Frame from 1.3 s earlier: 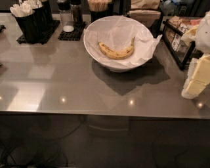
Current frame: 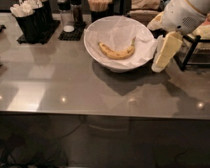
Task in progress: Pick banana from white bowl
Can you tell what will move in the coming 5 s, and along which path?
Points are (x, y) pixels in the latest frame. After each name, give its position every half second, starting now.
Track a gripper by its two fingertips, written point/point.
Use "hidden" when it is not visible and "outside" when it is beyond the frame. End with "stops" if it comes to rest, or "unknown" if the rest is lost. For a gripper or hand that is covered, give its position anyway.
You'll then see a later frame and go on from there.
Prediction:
robot gripper with yellow fingers: (156, 70)/(149, 27) (145, 63)/(138, 25) (138, 60)/(132, 25) (131, 57)/(126, 26) (126, 53)/(121, 29) (121, 55)/(117, 33) (117, 57)/(114, 38) (113, 59)/(111, 42) (112, 60)/(110, 46) (111, 59)/(111, 49) (111, 59)/(112, 50)

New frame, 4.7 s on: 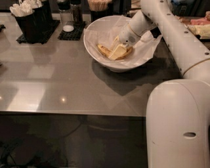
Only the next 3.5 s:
spotted yellow banana: (115, 54) (116, 54) (118, 51) (120, 47) (120, 41) (124, 36) (129, 35) (131, 35)
robot gripper with yellow fingers: (111, 59)/(111, 50) (112, 59)/(112, 50) (114, 57)/(114, 48) (115, 53)/(116, 44) (116, 47)/(115, 38) (120, 42)/(118, 32) (125, 42)/(122, 31) (126, 42)/(124, 32)

